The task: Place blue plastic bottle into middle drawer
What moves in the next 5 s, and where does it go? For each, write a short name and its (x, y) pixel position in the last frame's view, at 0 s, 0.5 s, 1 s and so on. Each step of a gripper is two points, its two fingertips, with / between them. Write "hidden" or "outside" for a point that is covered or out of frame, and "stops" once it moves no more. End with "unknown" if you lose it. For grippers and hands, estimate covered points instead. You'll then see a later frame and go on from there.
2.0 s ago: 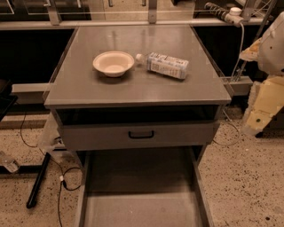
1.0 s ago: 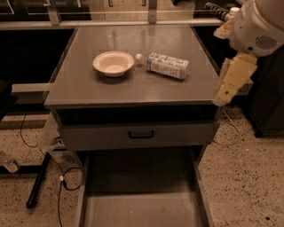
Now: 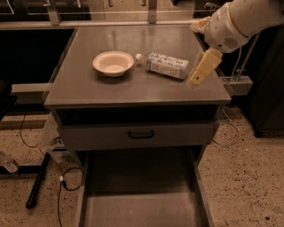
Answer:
plastic bottle with blue and white label: (163, 65) (163, 65) (163, 65) (163, 65) (163, 65) (163, 65) (163, 65) (163, 65) (162, 65) (171, 68) (179, 74)
robot gripper with yellow fingers: (191, 85)/(190, 27) (184, 85)/(187, 31) (179, 84)/(183, 34) (174, 83)/(180, 38) (172, 82)/(178, 43) (170, 82)/(177, 48) (169, 77)/(173, 55) (169, 74)/(173, 56) (169, 74)/(173, 56) (178, 79)/(181, 60) (188, 86)/(191, 66)

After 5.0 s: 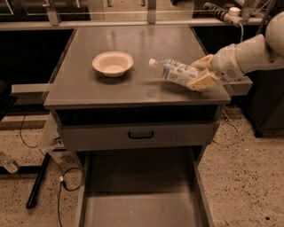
plastic bottle with blue and white label: (179, 74) (189, 90) (200, 107) (204, 123) (196, 137) (187, 150) (174, 161) (159, 175) (152, 183) (151, 186) (150, 188)
robot gripper with yellow fingers: (188, 86)/(191, 66) (199, 104)/(201, 82) (209, 122)/(212, 98) (213, 139)/(216, 113) (205, 152)/(207, 128) (196, 166)/(198, 142) (182, 176)/(184, 153) (168, 188)/(169, 167) (160, 194)/(162, 174) (159, 197)/(161, 178) (157, 200)/(159, 181)

